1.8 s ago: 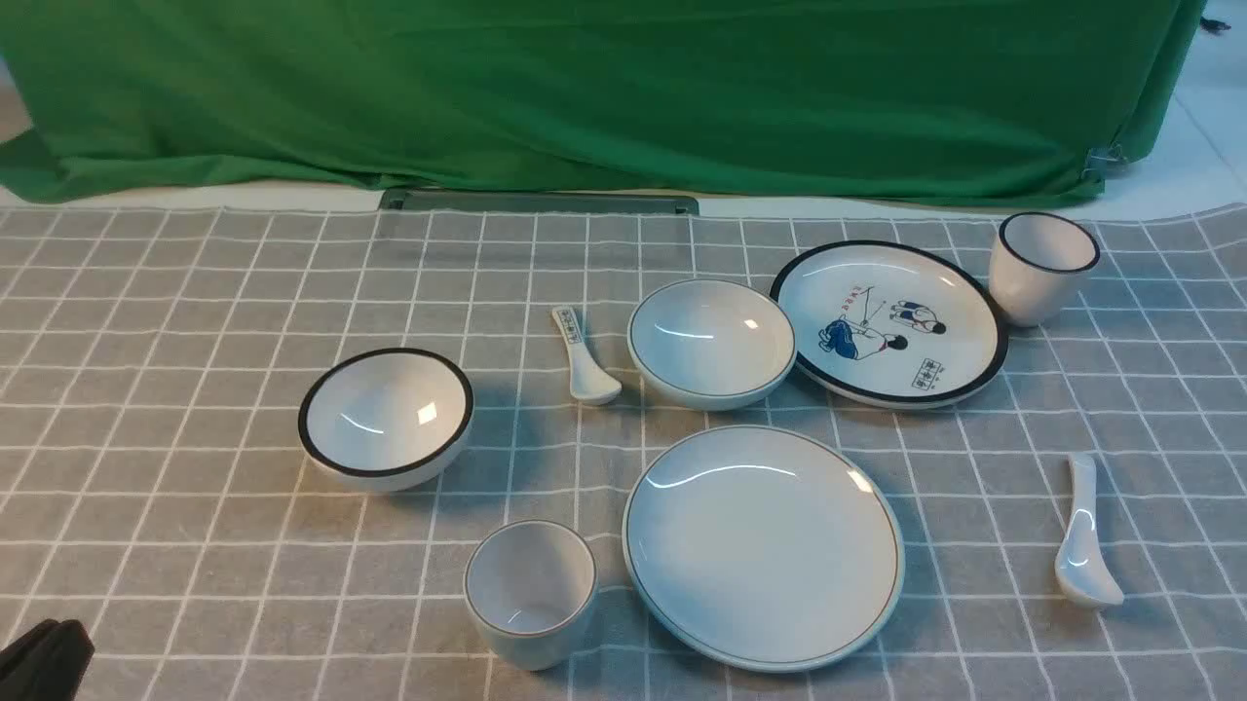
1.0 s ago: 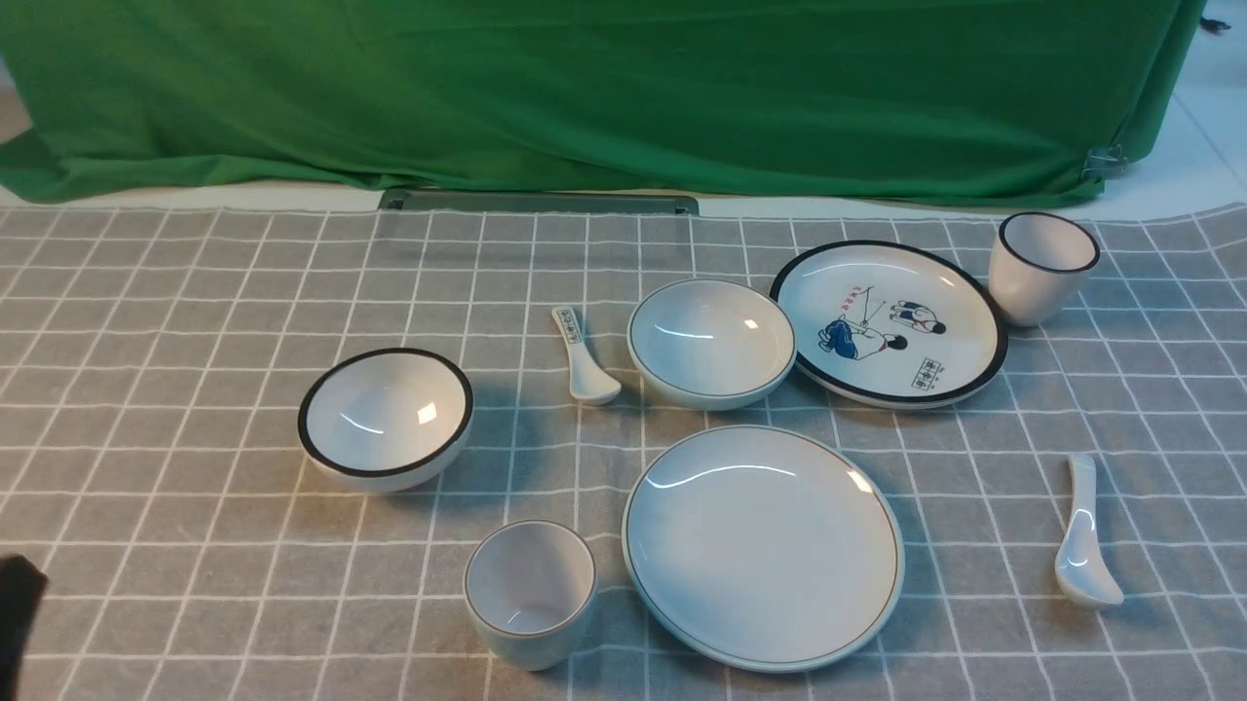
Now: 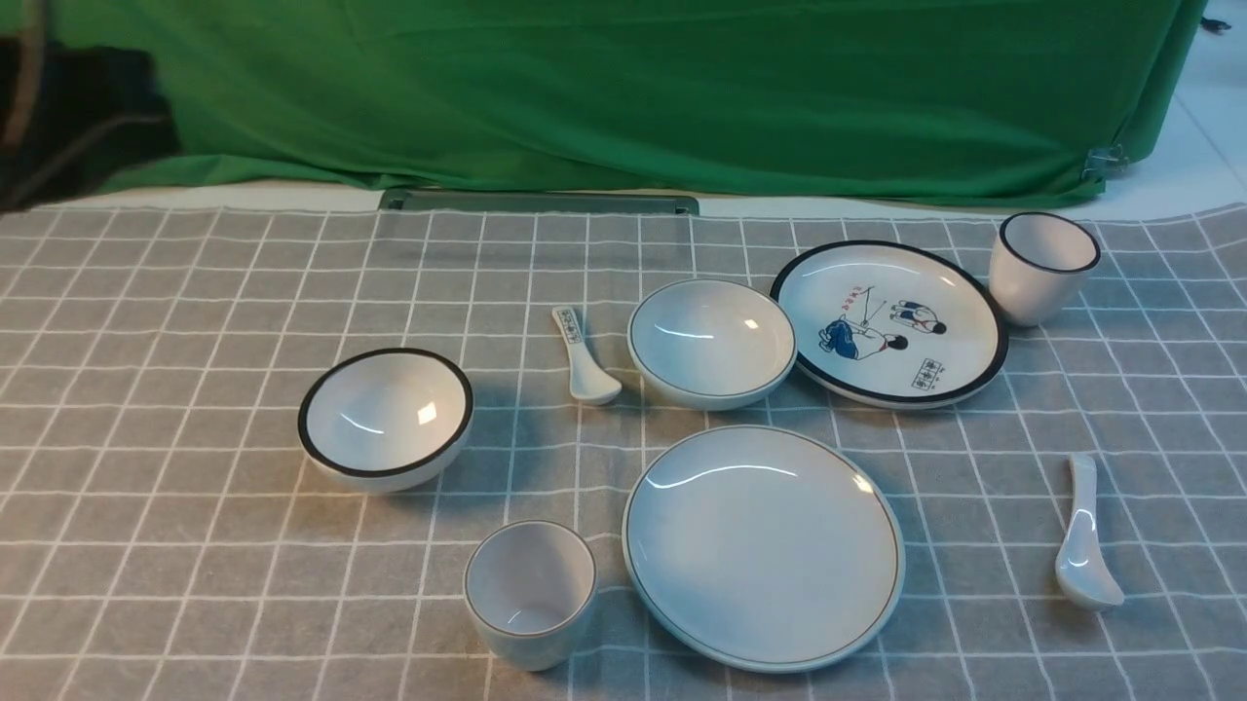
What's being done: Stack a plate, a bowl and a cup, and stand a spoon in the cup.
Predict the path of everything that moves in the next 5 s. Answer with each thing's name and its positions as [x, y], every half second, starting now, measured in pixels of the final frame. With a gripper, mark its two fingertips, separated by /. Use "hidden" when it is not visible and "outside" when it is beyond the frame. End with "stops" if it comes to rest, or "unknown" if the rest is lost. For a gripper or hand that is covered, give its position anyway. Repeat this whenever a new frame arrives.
white bowl with thin rim: [711, 345] [711, 345] [711, 345] [730, 394] [749, 443] [768, 493] [761, 499] stops
white cup with thin rim: [530, 594] [530, 594] [530, 594] [530, 594] [530, 594] [530, 594] [530, 594] [530, 594] [530, 594] [570, 554] [738, 422]
robot's left gripper: [103, 107]/[107, 106] [551, 238]/[551, 238] [661, 240]/[688, 249] [638, 305]/[696, 322] [655, 218]/[659, 219] [697, 438]/[701, 439] [684, 470]/[706, 479] [455, 401]/[496, 417] [445, 502]/[514, 525] [509, 521]/[516, 524] [711, 405]/[716, 407]

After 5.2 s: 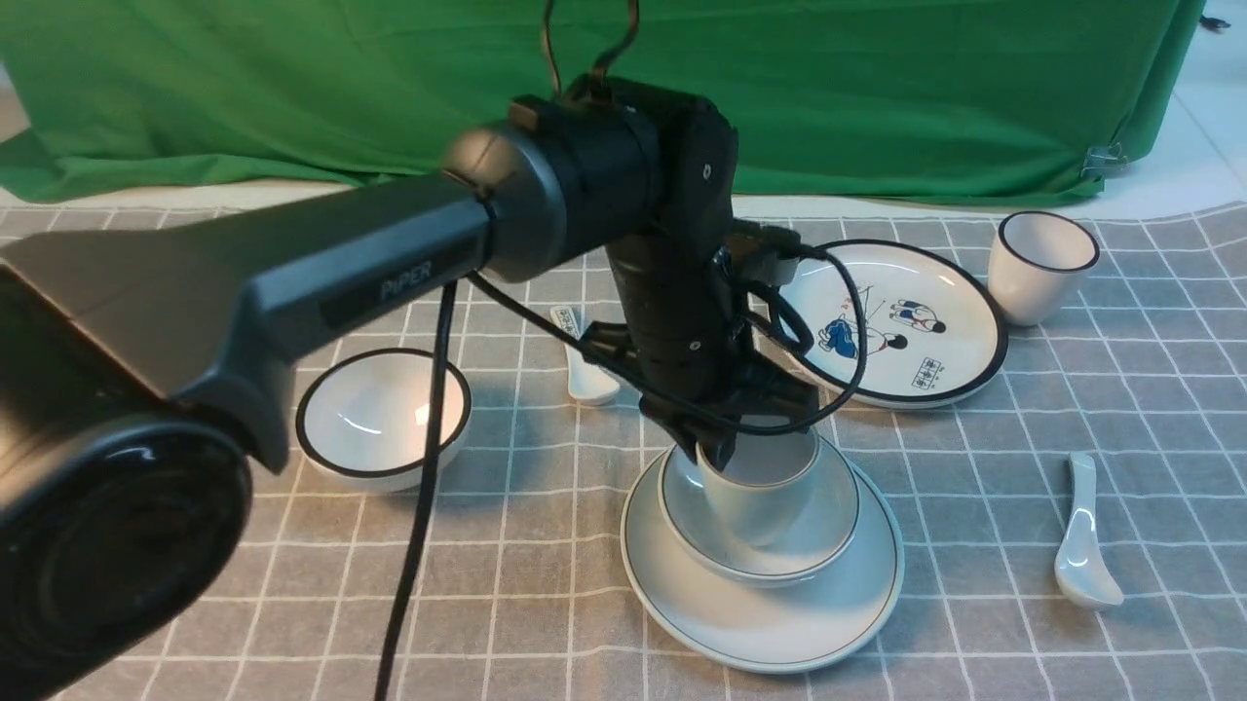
plain white ceramic spoon: [1085, 535] [1085, 535] [1085, 535] [1085, 535] [967, 383] [841, 317] [760, 378] [747, 409] [742, 419] stops
robot's left gripper: [715, 440]/[720, 442] [699, 415]/[737, 432] [605, 273]/[607, 275] [376, 420]/[377, 421] [328, 429]/[330, 430] [359, 360]/[360, 360] [347, 345]/[349, 345] [321, 328]/[323, 328] [119, 352]/[121, 353] [8, 529]/[11, 529] [13, 531]/[16, 532]
robot's right gripper: outside outside [1192, 468]/[1225, 469] [1046, 482]/[1119, 487] [1014, 373]/[1039, 371] [777, 246]/[804, 238] [722, 321]/[749, 310] [781, 367]/[812, 347] outside outside outside

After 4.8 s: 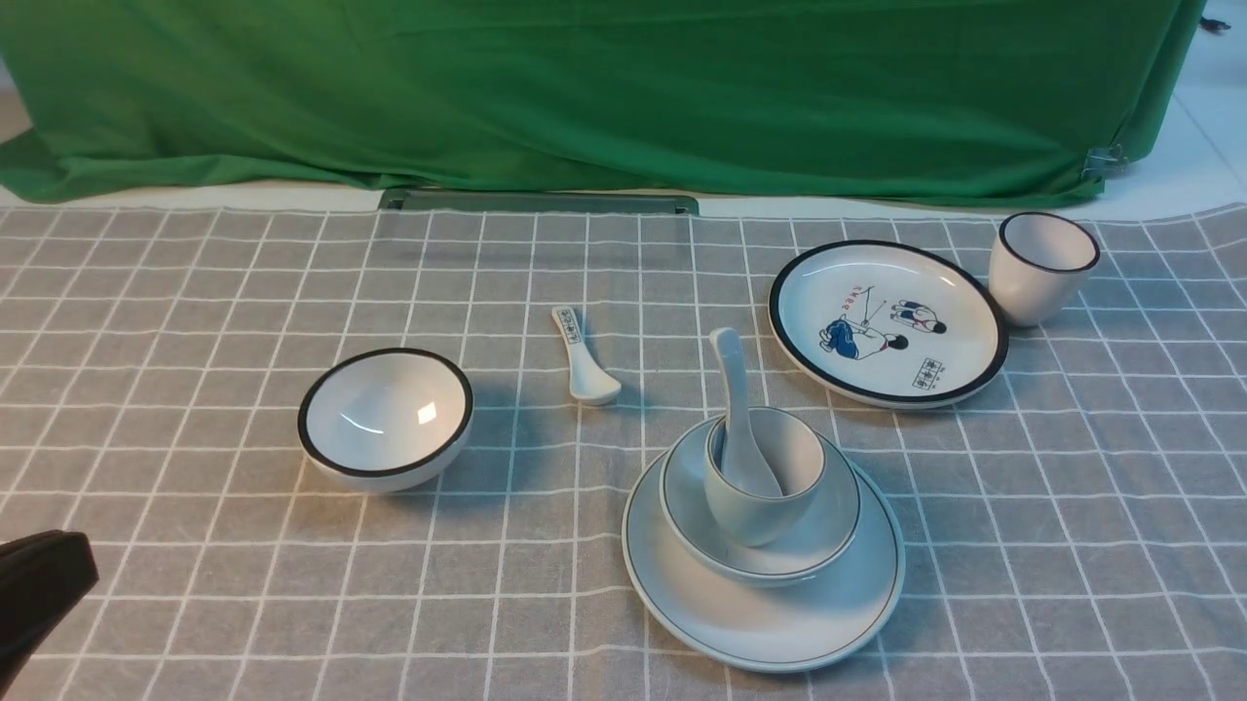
robot's left gripper: [11, 531]/[13, 531] [0, 521]/[3, 522] [19, 635]/[22, 636] [33, 638]/[36, 638] stops
robot's right gripper: outside outside outside outside outside outside outside [1238, 581]/outside outside outside outside

